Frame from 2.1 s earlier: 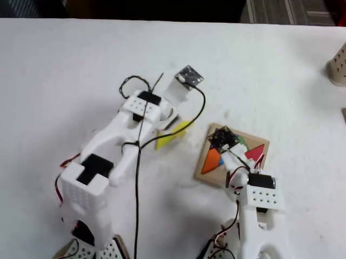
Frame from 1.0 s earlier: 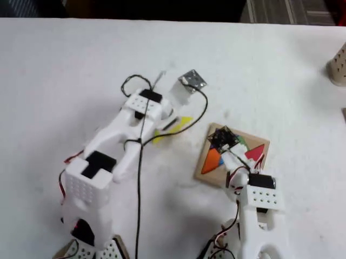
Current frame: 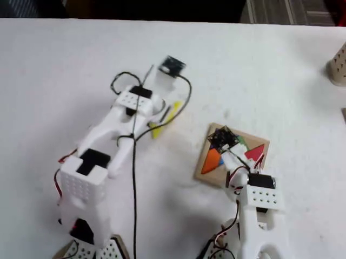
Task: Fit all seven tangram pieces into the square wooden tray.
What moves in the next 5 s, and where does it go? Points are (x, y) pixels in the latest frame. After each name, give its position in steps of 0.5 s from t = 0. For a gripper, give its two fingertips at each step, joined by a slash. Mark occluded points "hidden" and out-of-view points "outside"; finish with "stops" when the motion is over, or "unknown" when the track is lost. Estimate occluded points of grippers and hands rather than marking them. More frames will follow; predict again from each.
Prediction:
yellow triangle piece: (161, 116) (152, 112) (143, 109) (139, 107) (136, 107) (133, 106) (128, 113) (120, 121) (95, 145) (82, 163) (78, 162)
left gripper: (155, 113)/(167, 119) (146, 109)/(159, 114) (137, 106)/(150, 108) (132, 104)/(148, 108) (128, 103)/(146, 108) (124, 103)/(145, 108) (125, 103)/(143, 112) (118, 112)/(129, 120) (96, 123)/(112, 130) (79, 141)/(96, 147) (61, 151)/(81, 152)

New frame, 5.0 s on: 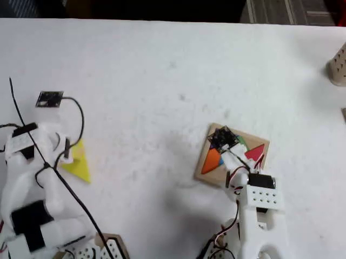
yellow triangle piece: (78, 162) (78, 162) (78, 162) (78, 162) (78, 162) (78, 162) (78, 161) (81, 160) (82, 156) (82, 153) (82, 153)
left gripper: (61, 151)/(81, 152) (63, 150)/(84, 152) (67, 168)/(93, 169) (66, 170)/(92, 166) (64, 167)/(95, 158) (64, 163)/(98, 155) (65, 159)/(97, 151) (69, 157)/(95, 152) (72, 152)/(90, 150) (72, 151)/(91, 148) (72, 153)/(96, 149)

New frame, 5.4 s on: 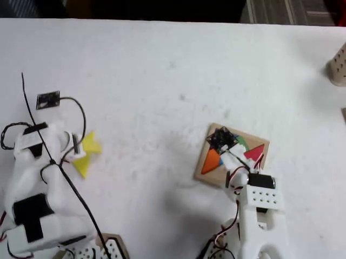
yellow triangle piece: (82, 153) (82, 153) (81, 143) (79, 129) (88, 116) (92, 106) (93, 106) (95, 105) (93, 103) (98, 104) (99, 101)
left gripper: (71, 154)/(101, 149) (72, 153)/(97, 148) (74, 146)/(92, 143) (76, 135)/(89, 134) (81, 121)/(94, 120) (82, 108)/(95, 107) (81, 105)/(99, 103) (82, 99)/(107, 95) (82, 97)/(110, 91) (86, 102)/(112, 98) (89, 97)/(106, 96)

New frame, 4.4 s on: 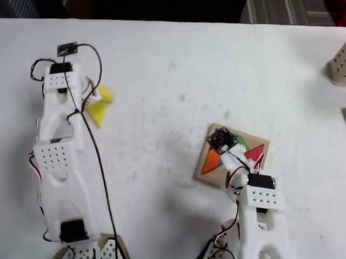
yellow triangle piece: (97, 105) (99, 102) (101, 102) (105, 103) (109, 104) (111, 106) (114, 111) (145, 131) (183, 164) (205, 183) (240, 192)
square wooden tray with tangram pieces: (232, 158) (232, 158) (232, 158) (232, 158) (232, 158) (232, 158) (232, 158) (232, 158) (234, 160) (254, 177) (259, 181)
left gripper: (86, 103)/(113, 98) (89, 98)/(108, 96) (92, 100)/(106, 98) (99, 103)/(112, 102) (106, 104)/(117, 105) (108, 104)/(119, 106) (111, 109)/(122, 111) (143, 126)/(152, 133) (182, 159)/(185, 169) (204, 177)/(205, 188) (240, 186)/(239, 197)
right gripper: (228, 165)/(236, 160) (228, 165)/(236, 160) (228, 165)/(236, 160) (228, 165)/(236, 160) (228, 165)/(236, 160) (228, 165)/(236, 160) (228, 165)/(236, 160) (228, 165)/(236, 160) (247, 172)/(255, 168) (293, 218)/(301, 221) (301, 229)/(309, 233)

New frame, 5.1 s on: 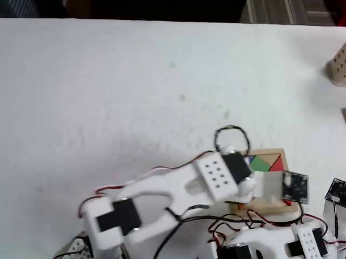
yellow triangle piece: (248, 193) (268, 201) (271, 208) (274, 218) (274, 219) (274, 219) (271, 219) (269, 219) (268, 218) (268, 218) (269, 209)
left gripper: (248, 187)/(247, 199) (267, 194)/(268, 205) (269, 197)/(272, 210) (266, 192)/(276, 215) (256, 172)/(274, 205) (234, 137)/(256, 162) (224, 130)/(237, 145) (207, 148)/(218, 161) (187, 160)/(196, 172) stops
right gripper: (301, 229)/(308, 233) (300, 230)/(308, 234) (300, 230)/(307, 234) (298, 231)/(306, 234) (296, 230)/(305, 232) (304, 225)/(315, 227) (282, 222)/(300, 222) (277, 223)/(295, 219) (276, 228)/(292, 223) (275, 226)/(290, 221) (275, 216)/(288, 212)

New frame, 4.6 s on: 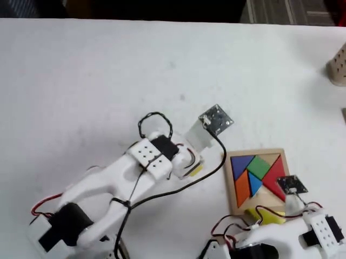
yellow triangle piece: (268, 218) (269, 206) (270, 194) (270, 193) (270, 193) (270, 193) (270, 193) (266, 194) (263, 194) (261, 194) (257, 190)
left gripper: (184, 160)/(194, 173) (184, 160)/(194, 173) (184, 160)/(194, 173) (184, 160)/(194, 173) (184, 160)/(194, 173) (184, 160)/(194, 173) (181, 156)/(192, 168) (180, 154)/(190, 166) stops
right gripper: (275, 225)/(289, 220) (275, 212)/(288, 210) (276, 199)/(287, 199) (283, 193)/(292, 193) (277, 196)/(287, 197) (276, 196)/(286, 197) (274, 196)/(284, 197) (276, 192)/(285, 193) (277, 182)/(286, 183) (270, 185)/(280, 186) (260, 180)/(271, 181)

